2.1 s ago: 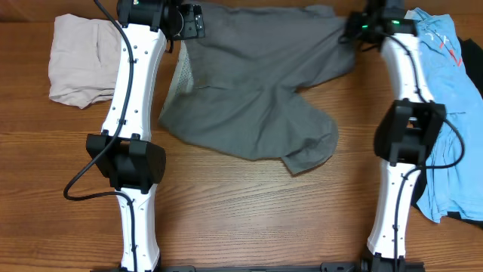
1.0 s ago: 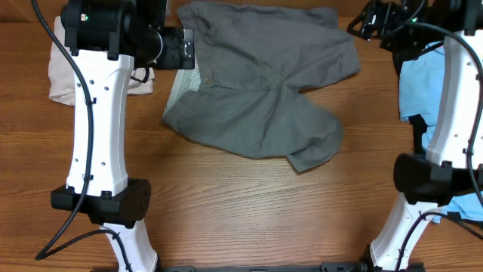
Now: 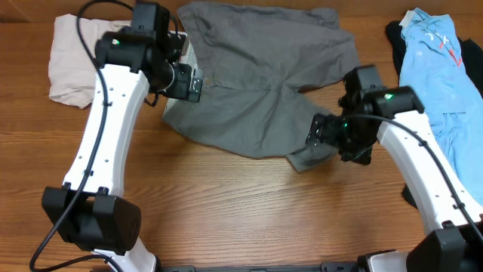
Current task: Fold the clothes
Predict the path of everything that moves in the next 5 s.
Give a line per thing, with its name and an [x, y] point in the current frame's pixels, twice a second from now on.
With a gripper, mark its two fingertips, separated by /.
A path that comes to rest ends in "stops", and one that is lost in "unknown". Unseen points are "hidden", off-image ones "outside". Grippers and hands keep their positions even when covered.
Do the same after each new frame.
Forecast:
grey shorts: [258, 81] [258, 81] [258, 81] [258, 81] [258, 81] [258, 82] [258, 83] [252, 99] [249, 103] stops
robot's left gripper: [160, 86]/[199, 91] [152, 87]/[184, 95] [173, 106]/[191, 113] [182, 120]/[182, 120] [180, 108]/[180, 108] [180, 108]/[180, 108] [179, 109]/[179, 109] [169, 138]/[169, 138] [153, 141]/[178, 139] [151, 132]/[182, 127] [158, 167]/[183, 159]
robot's right gripper: [307, 142]/[342, 156] [294, 165]/[326, 178] [295, 167]/[326, 180] [300, 167]/[319, 175] [307, 159]/[319, 164] [296, 168]/[320, 177] [310, 165]/[310, 165] [374, 136]/[377, 137] [356, 138]/[368, 144] [328, 168]/[348, 177] [324, 178]/[345, 190]

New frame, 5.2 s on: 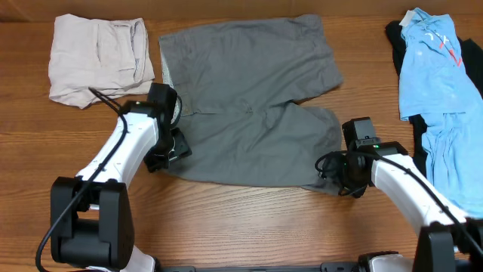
grey shorts: [248, 103] [248, 103] [246, 110] [247, 115] [248, 121] [244, 113] [241, 112] [241, 112] [241, 110] [240, 105] [240, 105]
robot's left gripper: [162, 167]/[183, 157] [157, 174]/[168, 163] [158, 166]/[158, 166] [138, 153]/[138, 153] [141, 124]/[141, 124] [149, 79]/[149, 79] [138, 78]/[155, 66] [135, 88]/[170, 79] [136, 94]/[171, 87] [136, 94]/[171, 87] [122, 119]/[157, 110]
robot's right gripper: [322, 175]/[342, 186] [320, 176]/[339, 188] [336, 191]/[336, 191] [376, 157]/[376, 157] [360, 95]/[360, 95] [336, 81]/[336, 81] [320, 78]/[331, 82] [318, 81]/[344, 88] [313, 74]/[313, 74] [308, 58]/[337, 65] [317, 86]/[339, 92]

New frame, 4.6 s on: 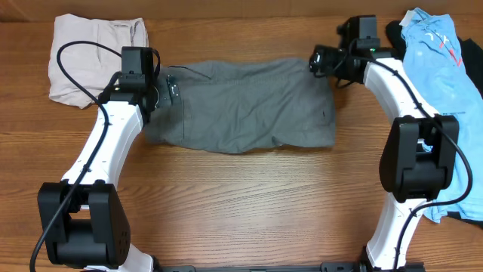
grey shorts: [240, 105] [240, 105] [240, 105] [240, 105] [237, 107] [219, 107] [222, 102] [252, 98] [255, 104] [255, 106] [248, 100]
robot's left gripper: [136, 98]/[171, 91] [120, 120]/[154, 110] [141, 108]/[167, 102] [166, 103]/[178, 100] [162, 113]/[162, 113] [143, 93]/[143, 93] [186, 71]/[186, 71] [249, 75]/[250, 75] [242, 67]/[275, 70] [231, 92]/[262, 102] [219, 111]/[248, 124]
robot's right gripper: [313, 64]/[343, 71] [314, 87]/[334, 92] [311, 94]/[330, 99] [312, 95]/[330, 100] [318, 98]/[318, 98] [299, 101]/[299, 101] [297, 113]/[297, 113] [295, 112]/[296, 112] [327, 76]/[339, 83] [319, 71]/[336, 80] [321, 70]/[340, 80]

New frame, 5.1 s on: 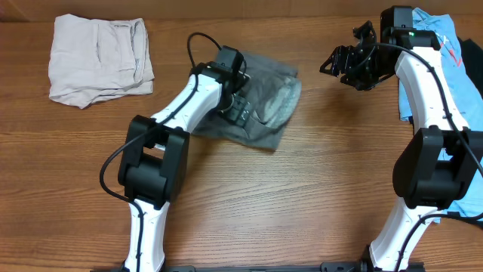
grey shorts: [246, 99] [207, 78] [205, 77] [205, 77] [204, 77] [203, 73] [186, 60] [117, 53] [48, 45] [58, 47] [87, 51]
robot's left gripper: [212, 104]/[241, 117] [186, 53]/[219, 65] [223, 76]/[253, 90] [225, 82]/[254, 95] [220, 84]/[247, 97] [229, 89]/[231, 90] [205, 43]/[207, 43] [126, 12]/[128, 12] outside [108, 59]/[134, 65] [149, 23]/[183, 34]
robot's right gripper: [321, 70]/[341, 80] [322, 69]/[343, 78] [344, 67]/[368, 82] [354, 68]/[378, 84] stops

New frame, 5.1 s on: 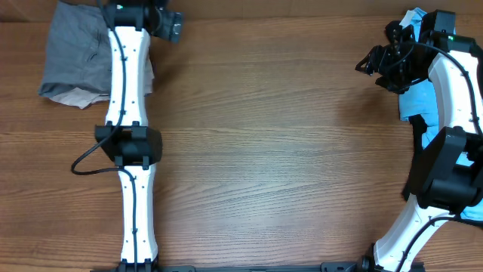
robot's left gripper: [143, 19]/[174, 28] [130, 35]/[130, 35] [120, 31]/[120, 31] [95, 23]/[117, 21] [76, 20]/[120, 16] stops
robot's right gripper: [356, 68]/[376, 81] [357, 67]/[376, 80] [357, 67]/[376, 79] [365, 54]/[395, 68] [354, 41]/[396, 44] [338, 53]/[380, 63] [349, 50]/[394, 57] [368, 72]/[416, 74] [364, 142]/[406, 142] [358, 150]/[397, 152] [361, 151]/[400, 154]

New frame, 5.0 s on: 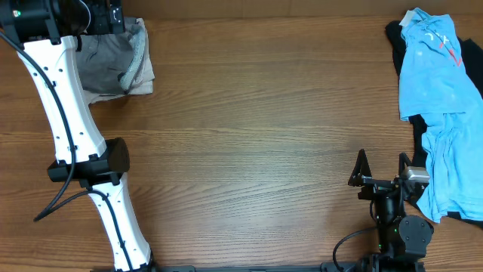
robot's left gripper: [79, 21]/[123, 17] [79, 21]/[123, 17] [78, 22]/[122, 18] [78, 28]/[124, 26] [93, 90]/[142, 94] [116, 145]/[161, 150] [123, 159]/[165, 161] stops

